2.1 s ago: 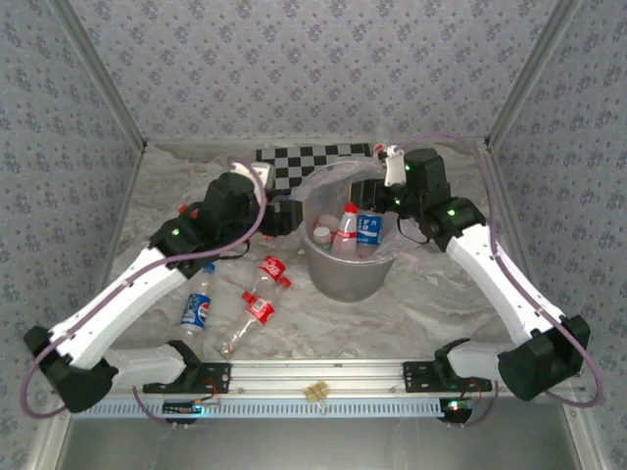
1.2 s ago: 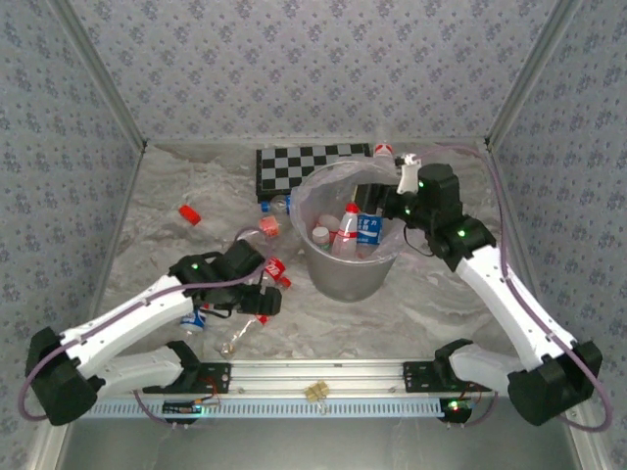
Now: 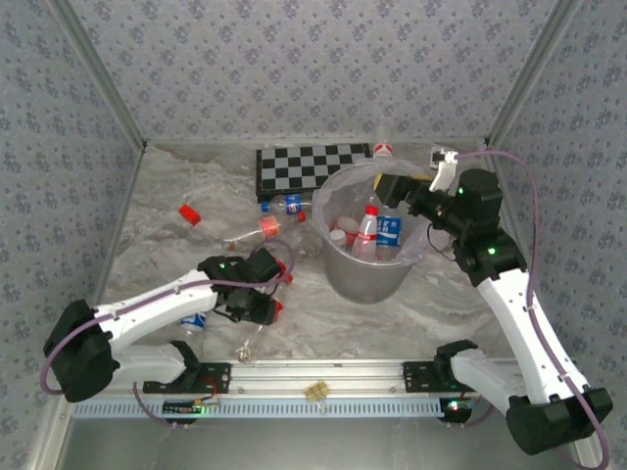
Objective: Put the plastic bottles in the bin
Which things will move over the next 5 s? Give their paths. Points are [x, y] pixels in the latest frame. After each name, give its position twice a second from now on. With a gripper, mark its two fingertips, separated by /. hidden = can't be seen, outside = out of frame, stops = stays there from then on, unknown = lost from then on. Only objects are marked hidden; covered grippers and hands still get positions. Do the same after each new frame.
clear cola bottle with red label: [264, 320] [261, 319] [266, 313] [263, 279] [262, 224] [270, 203] [279, 191] [353, 157] [368, 178] [358, 190] [349, 197]
robot's left gripper: [252, 314]/[268, 317] [248, 300]/[276, 306] [254, 315]/[272, 319] [246, 280]/[262, 283] [249, 221]/[266, 223] [261, 212]/[277, 216] [256, 210]/[277, 215] [247, 206]/[277, 211] [289, 204]/[315, 208] [305, 211]/[328, 213] [309, 211]/[330, 213]
robot's right gripper: [379, 176]/[406, 179] [378, 178]/[405, 181] [376, 180]/[403, 182] [369, 169]/[395, 167] [302, 159]/[330, 151] [262, 179]/[281, 173] [267, 170]/[277, 167] [363, 112]/[375, 108] [385, 146]/[399, 144] [348, 169]/[360, 165] [349, 172]/[362, 169]

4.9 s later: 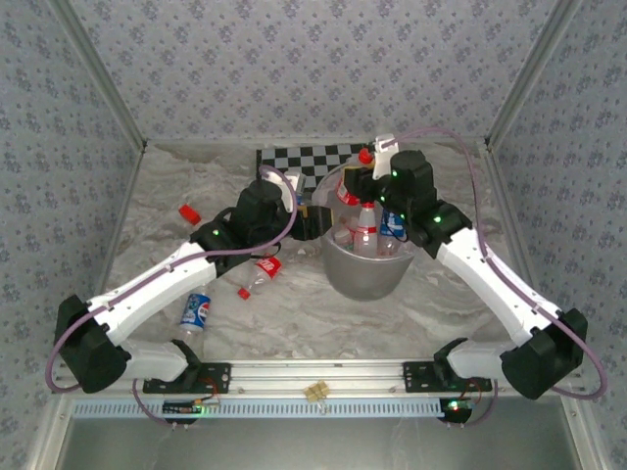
clear cola bottle with red label: [349, 196] [351, 204] [348, 241] [346, 247] [348, 255] stops
clear cola bottle with red label: [271, 263] [271, 263] [271, 263] [271, 263] [271, 263] [271, 263] [271, 263] [277, 260] [277, 260] [277, 259] [274, 250]
water bottle with red cap: [365, 232] [366, 236] [369, 255] stops
blue-label bottle with white cap: [392, 227] [396, 234] [392, 257] stops
robot's left gripper: [308, 212]/[330, 214] [310, 211]/[332, 212] [310, 211]/[332, 213] [306, 211]/[328, 213] [302, 203]/[327, 207] [241, 207]/[273, 209] [238, 264]/[269, 265] [258, 269]/[276, 270] [253, 258]/[271, 259] [256, 270]/[278, 271] [256, 261]/[270, 262]
robot's right gripper: [348, 172]/[361, 168] [350, 180]/[364, 178] [344, 218]/[356, 216] [352, 193]/[374, 189] [396, 193]/[412, 192] [420, 200]/[440, 202] [409, 186]/[445, 189] [416, 186]/[451, 191] [405, 178]/[437, 183] [402, 179]/[433, 183] [375, 171]/[405, 171]

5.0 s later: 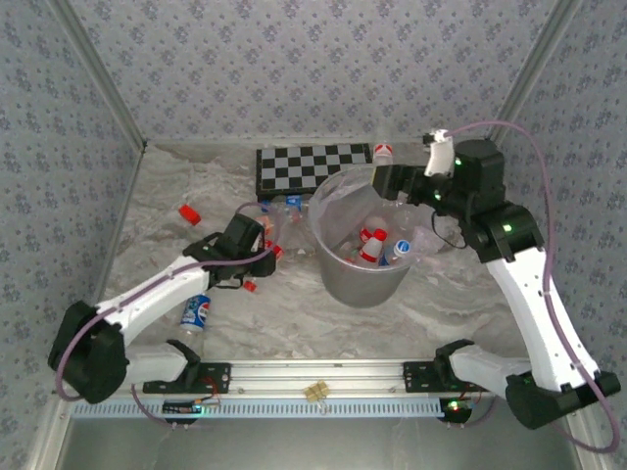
clear cola bottle with red label: [274, 250] [258, 204] [269, 199] [269, 199] [270, 198] [299, 166] [401, 161] [382, 221] [371, 249] [365, 253] [362, 254]
robot's left gripper: [256, 262]/[270, 262] [242, 229]/[256, 230] [257, 219]/[269, 220] [256, 221]/[268, 221] [258, 220]/[270, 221] [258, 219]/[285, 221] [294, 216]/[319, 222] [312, 215]/[335, 223] [315, 215]/[335, 222] [315, 216]/[336, 222] [303, 210]/[333, 222]
robot's right gripper: [376, 171]/[406, 171] [305, 174]/[335, 164] [276, 167]/[307, 156] [273, 147]/[296, 142] [265, 153]/[283, 150] [299, 118]/[316, 114] [413, 121]/[435, 117] [382, 191]/[401, 188] [365, 217]/[386, 211] [378, 195]/[395, 188] [360, 229]/[375, 222]

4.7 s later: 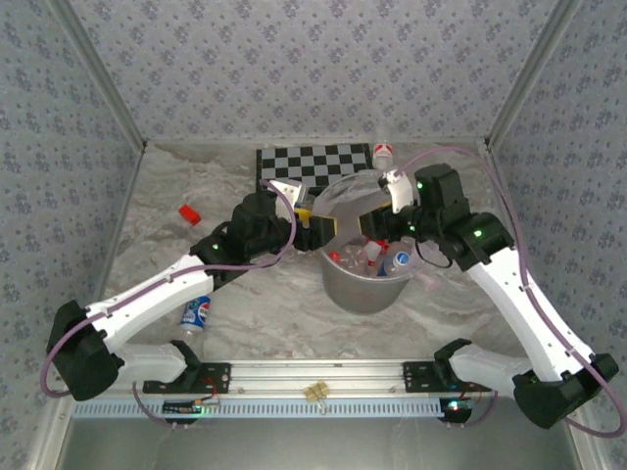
Pepsi bottle with blue cap: [197, 308] [197, 308] [197, 308] [197, 308] [209, 305] [224, 292] [255, 243] [293, 197] [306, 189] [337, 169] [374, 175]
robot's left gripper: [315, 216]/[336, 222] [274, 202]/[309, 214] [196, 274]/[236, 271] [177, 314]/[213, 299] [208, 320]/[241, 307] [226, 328]/[248, 319] [260, 260]/[280, 258] [284, 227]/[303, 235] [295, 231]/[313, 241] [287, 215]/[322, 232] [295, 217]/[329, 224]
robot's right gripper: [360, 219]/[373, 213] [367, 215]/[385, 209] [387, 200]/[411, 197] [390, 200]/[415, 197] [391, 199]/[417, 196] [390, 199]/[416, 196] [379, 180]/[405, 175] [299, 169]/[324, 159] [301, 159]/[313, 157] [346, 109]/[355, 107] [391, 124]/[403, 117]

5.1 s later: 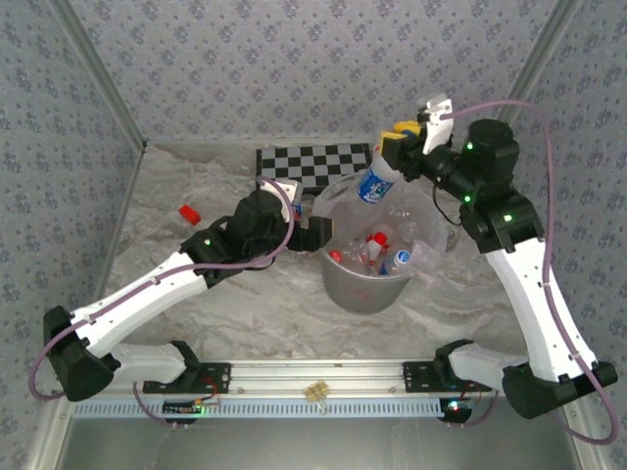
clear cola bottle with red label: [362, 254] [362, 254] [362, 261] [362, 268] stops
Pepsi bottle with blue cap: [378, 180] [364, 206] [361, 222] [358, 237] [357, 244] stops
clear bottle with orange label: hidden hidden hidden hidden [259, 229] [259, 229] [259, 232] [260, 238] [261, 245] [268, 251] [260, 233]
robot's left gripper: [295, 217]/[328, 223] [300, 221]/[331, 223] [302, 222]/[333, 224] [302, 221]/[333, 222] [276, 207]/[310, 208] [221, 204]/[258, 208] [221, 221]/[252, 233] [233, 238]/[261, 251] [231, 260]/[258, 272] [243, 274]/[266, 285] [241, 267]/[259, 275]
robot's right gripper: [383, 134]/[395, 128] [363, 163]/[372, 157] [352, 198]/[361, 194] [358, 182]/[383, 174] [371, 180]/[388, 176] [388, 186]/[409, 183] [394, 199]/[424, 196] [400, 204]/[431, 202] [395, 202]/[426, 201] [392, 200]/[422, 199] [392, 196]/[422, 195]

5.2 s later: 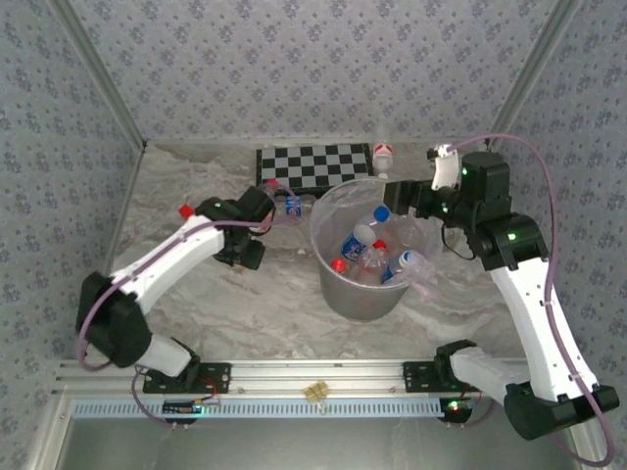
clear bottle with orange label: [255, 223] [237, 189] [265, 198] [292, 205] [314, 203] [336, 201] [352, 205] [342, 235] [353, 240] [365, 250] [367, 254]
robot's left gripper: [232, 254]/[251, 261] [235, 229]/[254, 233] [268, 236]/[284, 243] [282, 240]/[297, 249] [279, 214]/[306, 229] [293, 216]/[319, 223] stops
robot's right gripper: [387, 187]/[415, 185] [317, 166]/[344, 155] [275, 162]/[300, 150] [283, 158]/[293, 153] [339, 127]/[348, 122] [385, 135]/[395, 131] [355, 161]/[364, 158] [343, 198]/[352, 196] [354, 189]/[378, 184] [356, 199]/[360, 199] [355, 206]/[363, 205]

